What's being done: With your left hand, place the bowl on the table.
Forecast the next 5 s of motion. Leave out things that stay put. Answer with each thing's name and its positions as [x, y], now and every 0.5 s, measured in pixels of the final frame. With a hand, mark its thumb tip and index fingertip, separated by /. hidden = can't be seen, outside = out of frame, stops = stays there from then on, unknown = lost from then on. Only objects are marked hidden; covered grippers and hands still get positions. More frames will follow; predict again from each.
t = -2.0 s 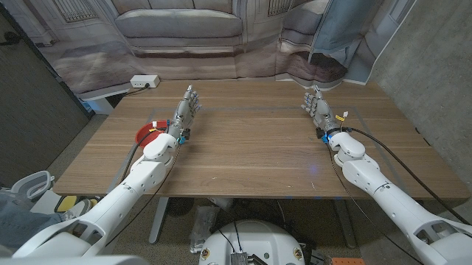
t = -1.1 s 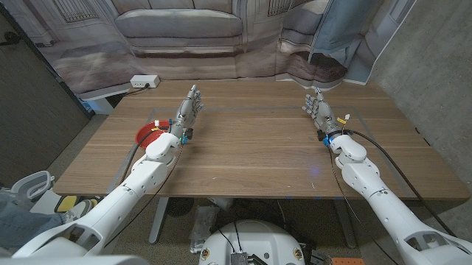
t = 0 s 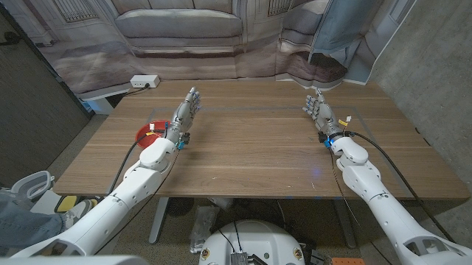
left hand: [194, 88]/[198, 93] [189, 88]/[194, 92] [185, 90]/[190, 94] [182, 92]/[186, 95] [180, 94]/[184, 97] [178, 96]/[182, 98] [175, 99]/[180, 99] [172, 100]/[176, 99] [169, 102]/[171, 100] [166, 107]/[167, 105] [164, 110]/[163, 106]
right hand: [318, 89]/[308, 96] [315, 89]/[305, 96] [312, 90]/[303, 96] [310, 90]/[302, 97] [310, 90]/[301, 97] [310, 91]/[301, 97] [310, 90]/[302, 96] [309, 89]/[299, 96] [308, 89]/[298, 96] stops

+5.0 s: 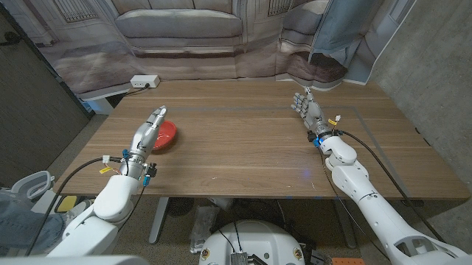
left hand: [164, 110]/[164, 106] [161, 110]/[159, 107] [158, 110]/[154, 107] [157, 110]/[150, 106] [158, 110]/[148, 105] [158, 111]/[147, 107] [158, 115]/[144, 110] [157, 118]/[142, 113] [157, 119]/[140, 112] [158, 118]/[139, 111] [162, 118]/[140, 111]

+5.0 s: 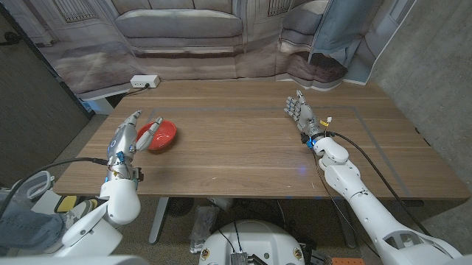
left hand: [162, 118]/[140, 111] [159, 119]/[138, 112] [158, 120]/[136, 112] [159, 123]/[137, 114] [161, 125]/[138, 116] [163, 127]/[141, 117] [165, 131]/[143, 118] [167, 134]/[145, 120] [167, 136]/[148, 120] [168, 137]/[150, 119] [171, 138]/[152, 119]

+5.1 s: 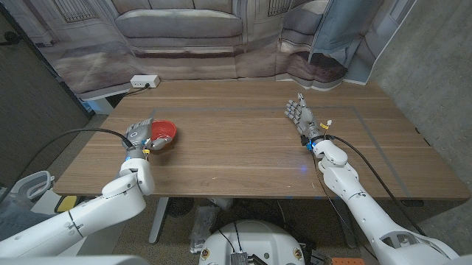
left hand: [171, 138]/[153, 119] [174, 141]/[157, 120] [179, 143]/[162, 124] [181, 144]/[166, 127] [182, 144]/[169, 131] [179, 144]/[170, 134] [177, 143]/[172, 135] stops

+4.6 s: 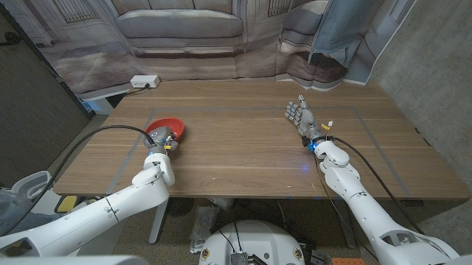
red bowl: [164, 131] [164, 131] [164, 132] [163, 131] [163, 130] [162, 129] [161, 126] [159, 122] [159, 117] [163, 112] [170, 111]
left hand: [177, 142]/[175, 135] [177, 142]/[175, 136] [177, 143]/[175, 136] [175, 141]/[173, 134] [174, 138]/[171, 132] [174, 136]/[170, 129] [173, 133]/[169, 126] [171, 130]/[168, 123] [171, 125]/[167, 118] [174, 121]/[171, 113] [179, 120]/[177, 110]

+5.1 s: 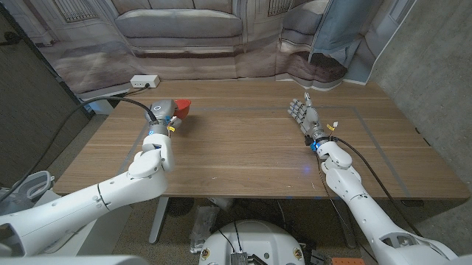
red bowl: [172, 110] [179, 109] [187, 110] [193, 111] [200, 112] [206, 113] [212, 116] [216, 119] [219, 122] [221, 124] [222, 126]
left hand: [180, 120]/[178, 109] [186, 120]/[184, 107] [193, 121]/[192, 108] [198, 123]/[197, 110] [204, 123]/[203, 111] [209, 124]/[209, 112] [214, 127]/[214, 114] [218, 130]/[218, 117] [221, 133]/[221, 120] [222, 135]/[223, 122] [223, 137]/[225, 124]

